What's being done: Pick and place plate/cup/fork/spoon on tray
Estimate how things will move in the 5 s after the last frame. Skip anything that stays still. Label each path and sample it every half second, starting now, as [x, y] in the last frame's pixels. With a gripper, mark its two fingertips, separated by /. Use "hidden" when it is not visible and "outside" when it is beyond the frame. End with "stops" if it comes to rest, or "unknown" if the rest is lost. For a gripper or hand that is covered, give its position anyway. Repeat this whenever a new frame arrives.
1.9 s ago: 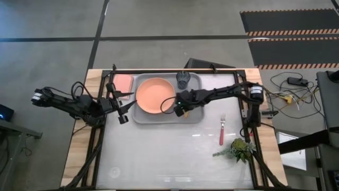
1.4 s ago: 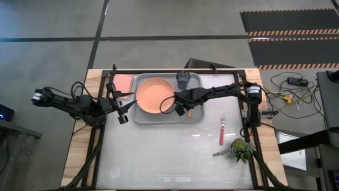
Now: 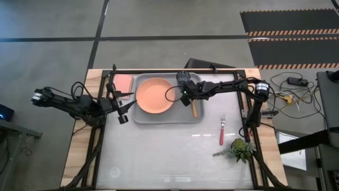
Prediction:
fork with red handle: [222, 129] [222, 129] [222, 129] [222, 129] [222, 129] [222, 129] [222, 129] [215, 126] [199, 115] [186, 106] [185, 104]
robot's right gripper: [191, 93]/[191, 93] [191, 94]/[191, 94] [189, 93]/[189, 93] [203, 114]/[203, 114] [220, 127]/[222, 127] [219, 129]/[224, 129] [221, 130]/[223, 129] [215, 126]/[215, 126] [198, 112]/[198, 112] [184, 105]/[184, 104] [183, 102]/[184, 102]

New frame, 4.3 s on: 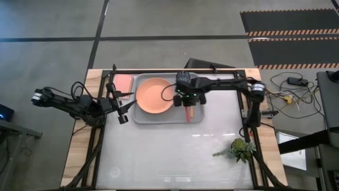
robot's left gripper: [134, 93]/[136, 99] [133, 93]/[136, 99] [133, 93]/[135, 99] [133, 93]/[135, 99] [132, 93]/[134, 99] [131, 92]/[134, 99] [131, 92]/[134, 99] [131, 92]/[134, 99] [131, 92]/[134, 99] [132, 93]/[134, 99] [140, 112]/[140, 118]
robot's right gripper: [185, 106]/[186, 106] [183, 103]/[184, 103] [184, 102]/[185, 102] [184, 103]/[184, 103] [182, 103]/[185, 103] [179, 103]/[182, 102] [179, 110]/[179, 110] [180, 113]/[180, 113] [181, 114]/[181, 114] [177, 112]/[177, 112] [171, 121]/[171, 121]

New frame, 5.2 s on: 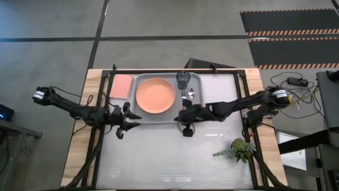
robot's left gripper: [141, 118]/[140, 123] [141, 121]/[141, 126] [143, 121]/[142, 125] [138, 123]/[137, 124] [133, 121]/[133, 121] stops
robot's right gripper: [173, 120]/[173, 120] [185, 116]/[185, 116] [198, 114]/[198, 114] [207, 115]/[207, 115] [208, 114]/[208, 114] [208, 115]/[208, 115] stops

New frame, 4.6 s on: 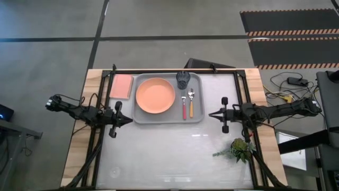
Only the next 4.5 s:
robot's right gripper: [209, 115]/[209, 115] [209, 118]/[209, 118] [209, 118]/[209, 118] [209, 118]/[209, 118] [210, 115]/[210, 115] [215, 111]/[215, 111] stops

